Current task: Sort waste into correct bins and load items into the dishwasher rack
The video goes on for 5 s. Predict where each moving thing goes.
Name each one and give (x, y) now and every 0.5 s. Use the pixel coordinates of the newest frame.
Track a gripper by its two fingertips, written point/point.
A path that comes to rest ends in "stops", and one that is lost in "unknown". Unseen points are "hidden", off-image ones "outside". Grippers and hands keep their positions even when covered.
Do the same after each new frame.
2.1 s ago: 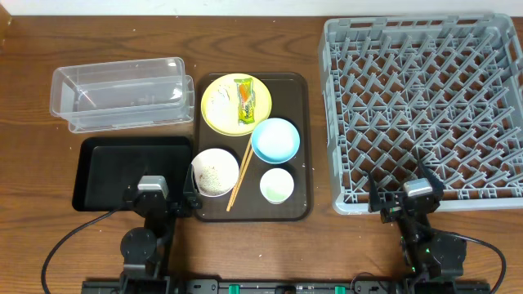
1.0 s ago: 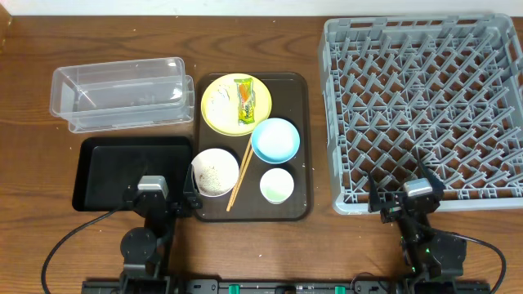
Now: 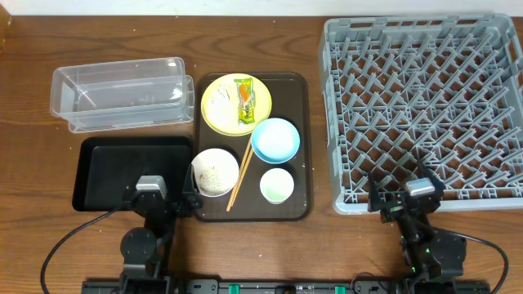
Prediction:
crumpled white napkin: (218, 102) (218, 102) (218, 102) (218, 102) (218, 102) (218, 102) hidden (197, 119) (198, 121) stops
robot's left gripper: (150, 168)/(192, 167) (151, 169)/(192, 165) (161, 164)/(202, 157) (166, 125)/(205, 119) (194, 90)/(227, 92) (210, 113)/(234, 115) (219, 113)/(225, 114) (178, 80)/(185, 79) (183, 101)/(201, 101) (194, 117)/(214, 117) (194, 121)/(205, 121)
robot's right gripper: (370, 172)/(416, 162) (383, 165)/(430, 162) (381, 150)/(426, 150) (377, 144)/(421, 143) stops

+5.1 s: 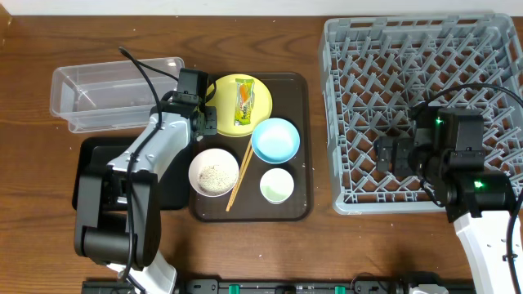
crumpled white napkin: (199, 123) (199, 123) hidden hidden hidden (163, 92) stops
yellow-green snack wrapper: (244, 102) (244, 102) (244, 102) (244, 102) (244, 102) (244, 102) (244, 102) hidden (224, 86) (187, 91) (150, 96)
robot's left gripper: (194, 121)/(204, 121) (199, 122)/(199, 122) (190, 91)/(191, 91) (146, 86)/(154, 84) (182, 85)/(203, 84) (227, 101)/(250, 104) (234, 111)/(256, 114) (247, 116)/(248, 116) (199, 83)/(200, 83) (139, 93)/(151, 84) (149, 97)/(162, 87)

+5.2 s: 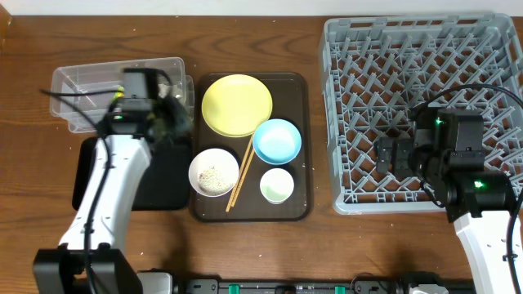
white bowl: (214, 172) (214, 172) (214, 170) (205, 164) (180, 158) (170, 155) (163, 152) (156, 149) (154, 149) (150, 143) (165, 147)
pile of rice: (212, 178) (212, 178) (213, 176) (204, 171) (178, 165) (163, 166) (160, 176) (156, 178) stops
robot's left gripper: (174, 128)/(189, 120) (221, 153)/(237, 150) (240, 167)/(244, 166) (238, 162)/(239, 162) (204, 146)/(205, 146) (178, 142)/(178, 142) (157, 138)/(157, 138) (143, 135)/(143, 134) (143, 135)/(143, 134) (141, 132)/(140, 132) (140, 132)/(140, 131)

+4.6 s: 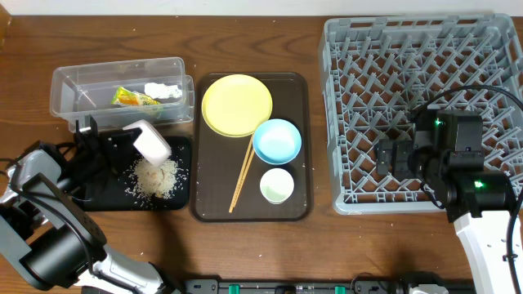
white bowl: (149, 142) (169, 148) (190, 154) (211, 159) (219, 160) (225, 161) hidden (225, 161) stops
pale green cup: (277, 185) (277, 185) (277, 185) (277, 185) (277, 185) (277, 185) (277, 184) (280, 170) (290, 129) (294, 123) (296, 126)
robot's left gripper: (140, 131)/(139, 131) (140, 131)/(139, 130) (164, 130)/(164, 129) (230, 155)/(231, 155) (229, 158)/(243, 161) (245, 162)/(261, 166) (265, 186)/(269, 188) (265, 152)/(266, 152) (280, 118)/(281, 117) (286, 129)/(287, 129) (290, 132)/(290, 132)
robot's right gripper: (375, 147)/(419, 147) (375, 147)/(419, 147) (375, 147)/(419, 147) (375, 147)/(419, 147) (375, 147)/(419, 147) (375, 147)/(419, 147) (375, 149)/(419, 149) (380, 133)/(425, 134) (320, 153)/(341, 138) (303, 139)/(312, 110) (294, 141)/(300, 117)

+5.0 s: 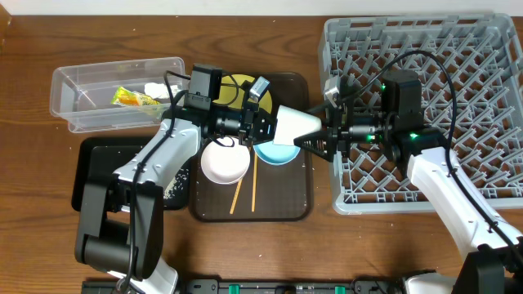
pale green cup: (296, 126) (295, 126) (304, 120) (341, 110) (405, 122) (444, 147) (437, 151) (430, 154) stops
robot's left gripper: (290, 132)/(290, 132) (290, 132)/(291, 132) (270, 122)/(272, 120) (203, 135)/(209, 133) (174, 138)/(188, 134) (173, 139)/(186, 136) (172, 140)/(188, 136) (169, 143)/(188, 139) (153, 155)/(175, 149) stops
robot's right gripper: (294, 141)/(300, 117) (295, 138)/(299, 121) (301, 130)/(308, 116) (333, 121)/(350, 115) (417, 126)/(445, 130) (430, 149)/(456, 156) (415, 153)/(450, 163) (407, 129)/(446, 140) (309, 98)/(343, 90) (283, 131)/(302, 124) (296, 135)/(296, 135)

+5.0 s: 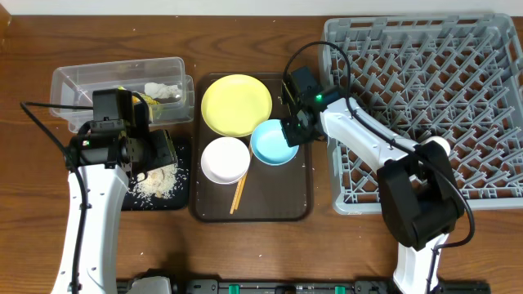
light blue bowl: (275, 142) (304, 94) (347, 30) (375, 18) (359, 34) hidden hidden hidden (349, 74) stops
wooden chopstick: (242, 176) (242, 176) (242, 176) (242, 176) (242, 176) (242, 176) (242, 176) (242, 176) (242, 176) (245, 176) (260, 177)
wooden chopstick: (247, 171) (247, 171) (247, 171) (247, 171) (247, 171) (247, 171) (247, 171) (247, 171) (247, 171) (252, 171) (273, 171)
robot's left gripper: (152, 155)/(174, 149) (152, 155)/(174, 149) (152, 155)/(174, 149) (152, 156)/(174, 149) (152, 156)/(174, 149) (152, 156)/(174, 149) (152, 156)/(174, 149) (151, 157)/(175, 150) (127, 174)/(156, 158) stops
robot's right gripper: (296, 135)/(296, 135) (329, 73)/(329, 73) (389, 17)/(389, 17) outside (391, 22)/(391, 22) (381, 44)/(381, 44) (368, 72)/(373, 72) (326, 81)/(346, 77) (253, 131)/(270, 123) (249, 158)/(254, 156) (261, 142)/(261, 142)

